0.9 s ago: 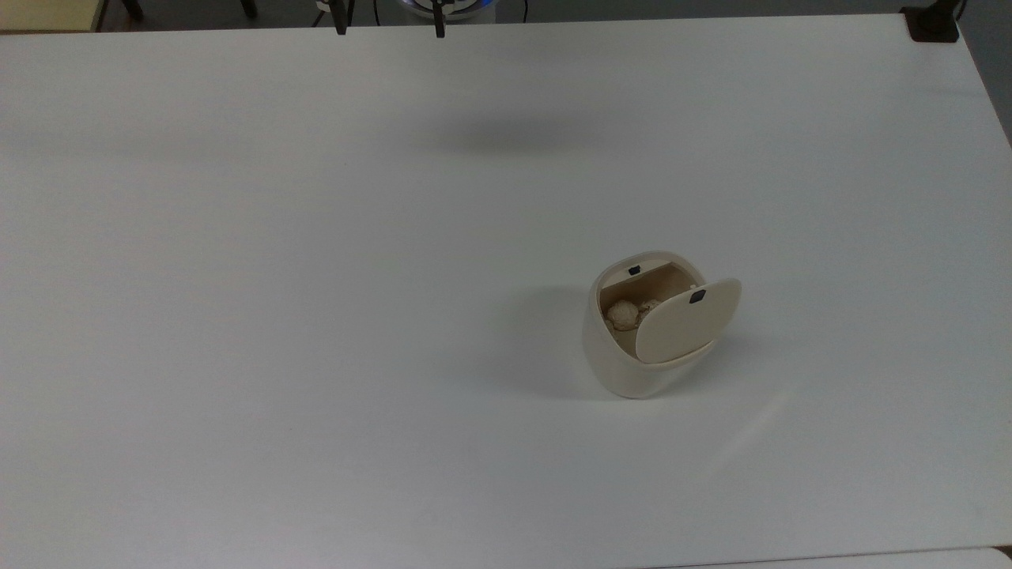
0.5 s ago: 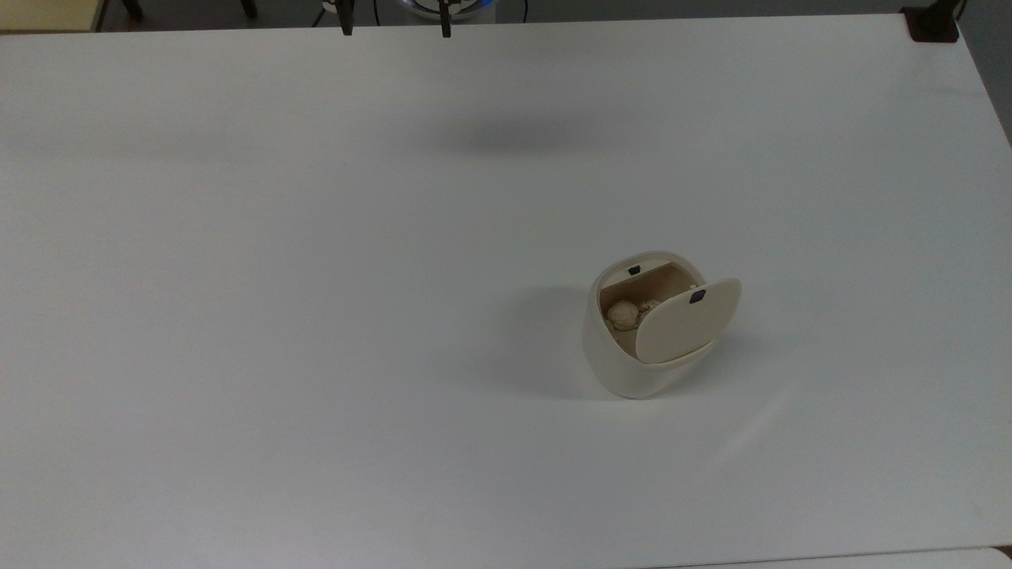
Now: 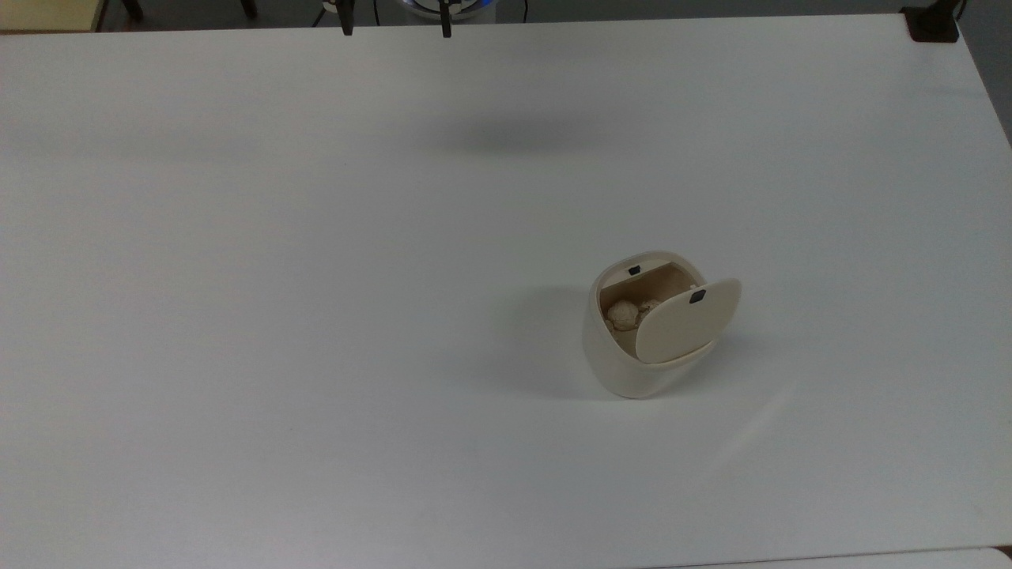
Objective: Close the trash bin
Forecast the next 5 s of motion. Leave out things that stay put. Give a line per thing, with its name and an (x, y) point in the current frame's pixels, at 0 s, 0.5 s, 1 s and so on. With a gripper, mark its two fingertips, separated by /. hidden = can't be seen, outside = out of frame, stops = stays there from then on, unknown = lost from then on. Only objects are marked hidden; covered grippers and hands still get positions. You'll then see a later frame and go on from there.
cream trash bin lid: (688, 322) (688, 322) (688, 322) (688, 322) (688, 322) (688, 322) (687, 321) (683, 317) (676, 312) (664, 309) (657, 308)
gripper: (355, 35)/(444, 37) (379, 52)/(467, 48) (480, 140)/(558, 131) (625, 218)/(634, 219) (672, 272)/(673, 272) (700, 296)/(700, 296) (700, 312)/(701, 312) (692, 308)/(693, 308) (682, 295)/(682, 295) (638, 290)/(639, 290) (642, 285)/(643, 285)

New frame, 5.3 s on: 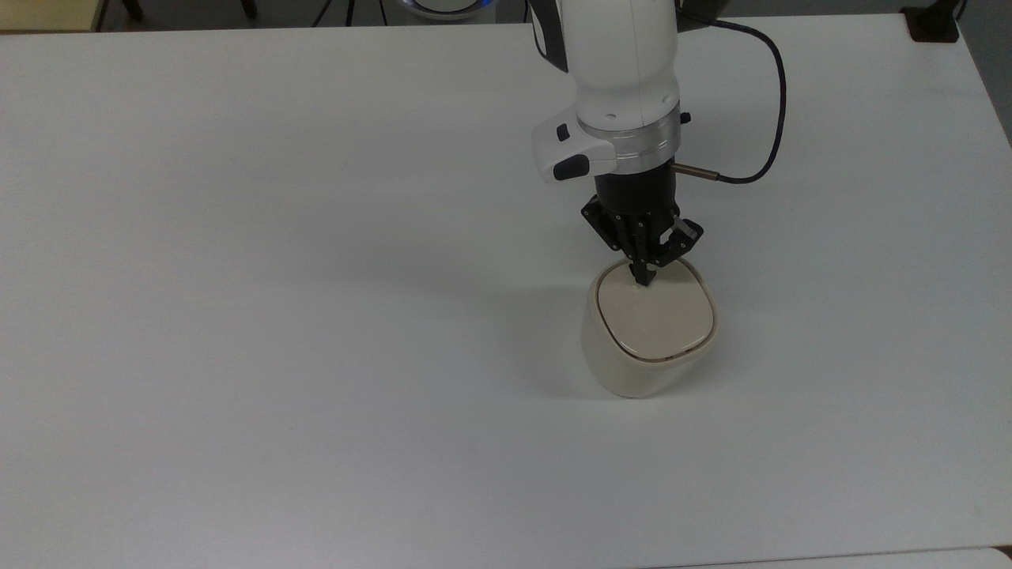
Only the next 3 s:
gripper: (645, 282)/(646, 282) (644, 283)/(644, 283) (612, 255)/(613, 255) (493, 116)/(540, 129) (378, 8)/(457, 30) outside (295, 35)/(385, 42)

